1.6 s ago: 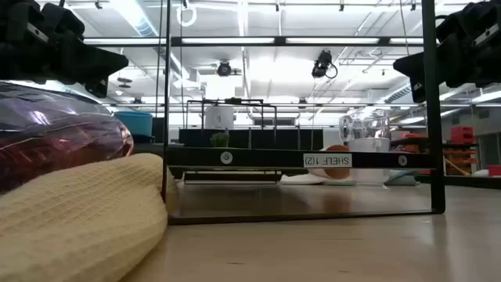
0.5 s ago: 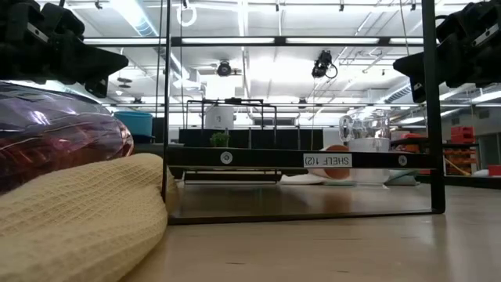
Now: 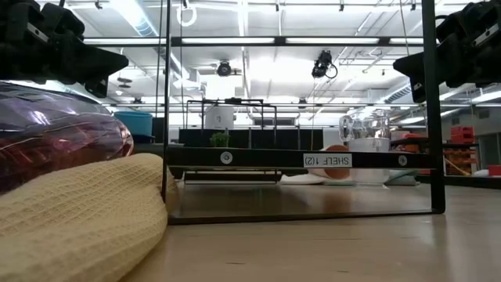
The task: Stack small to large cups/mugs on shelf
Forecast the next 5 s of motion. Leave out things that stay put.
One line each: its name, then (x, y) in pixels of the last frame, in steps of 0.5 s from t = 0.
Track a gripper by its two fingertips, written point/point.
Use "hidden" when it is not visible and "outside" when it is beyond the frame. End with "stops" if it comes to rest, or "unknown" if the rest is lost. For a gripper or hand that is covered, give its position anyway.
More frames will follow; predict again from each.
robot's left gripper: (128, 64)/(125, 62) (127, 64)/(125, 62) (127, 64)/(126, 62) (127, 64)/(125, 62) (128, 64)/(125, 62) (127, 64)/(126, 62) (127, 64)/(126, 62) (128, 64)/(125, 62) (127, 64)/(126, 62) (137, 65)/(135, 59) (185, 4)/outside

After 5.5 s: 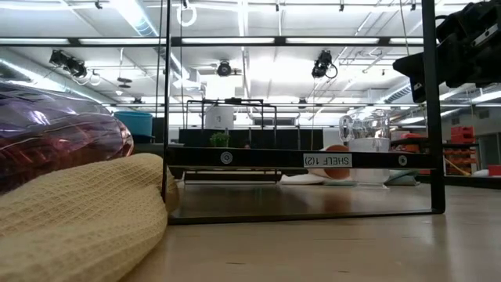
robot's left gripper: outside outside outside outside outside (225, 43)/(229, 39) (233, 34)/(234, 28) (236, 32)/(237, 26) (239, 30)/(241, 23) (201, 54)/(202, 48) (185, 61)/(187, 55)
robot's right gripper: (395, 65)/(393, 67) (394, 56)/(392, 59) outside outside outside outside outside outside outside outside outside

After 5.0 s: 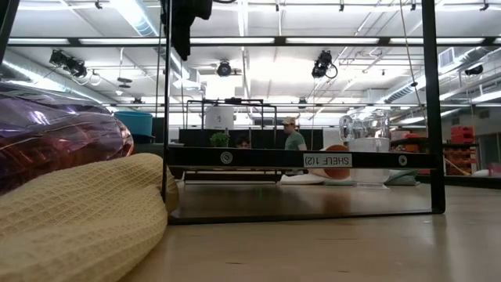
robot's left gripper: (185, 61)/(187, 55) (187, 60)/(189, 56) (164, 82)/(166, 73) (187, 60)/(191, 42) (153, 104)/(157, 97) (152, 119)/(147, 115) (143, 133)/(135, 131) (150, 138)/(146, 141) (150, 151)/(145, 157) (150, 151)/(145, 158) (146, 152)/(143, 159)

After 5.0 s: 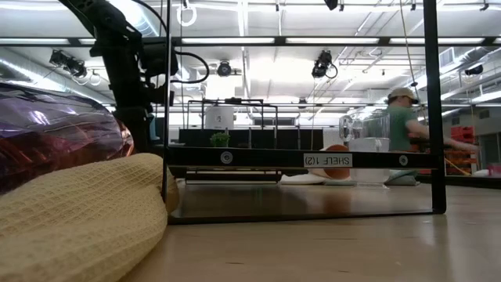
black cup: (159, 161) (160, 159) (160, 157) (153, 148) (162, 128) (169, 116) (188, 98) (211, 77) (234, 55) (241, 12) (205, 2)
robot's left gripper: (146, 152)/(143, 159) (136, 171)/(129, 177) (135, 173)/(130, 179) (134, 165)/(130, 169) (136, 146)/(135, 148) (141, 144)/(141, 145) (179, 103)/(184, 92) (229, 77)/(238, 64) (242, 79)/(253, 65) (256, 25)/outside outside

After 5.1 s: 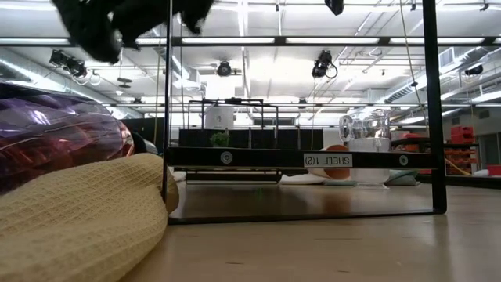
black cup: (196, 2) (198, 29) (201, 56) (203, 81) (203, 96) (204, 111) (206, 119) (210, 123) (218, 124) (225, 124) (223, 125)
robot's left gripper: outside (198, 63)/(200, 42) (209, 89)/(215, 72) (221, 111)/(230, 99) (215, 138)/(227, 130) (211, 144)/(224, 138) (210, 146)/(226, 138) (212, 146)/(230, 137) (223, 154)/(242, 144) (219, 155)/(239, 148) (219, 154)/(236, 149)

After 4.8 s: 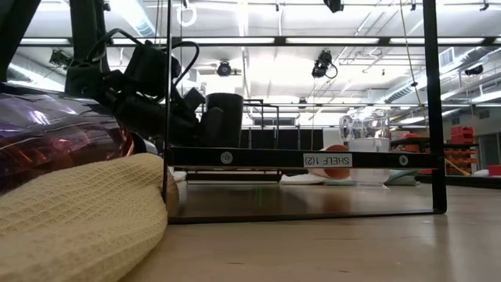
black cup: (224, 125) (222, 125) (220, 125) (204, 125) (201, 124) (203, 124) stops
robot's left gripper: (219, 154)/(237, 148) (214, 160)/(233, 157) (215, 160)/(232, 156) (197, 160)/(215, 157) (196, 155)/(213, 150) (198, 154)/(215, 148) (199, 158)/(216, 154) (199, 158)/(217, 153) (201, 153)/(222, 145) (197, 161)/(217, 156) (191, 156)/(210, 150)

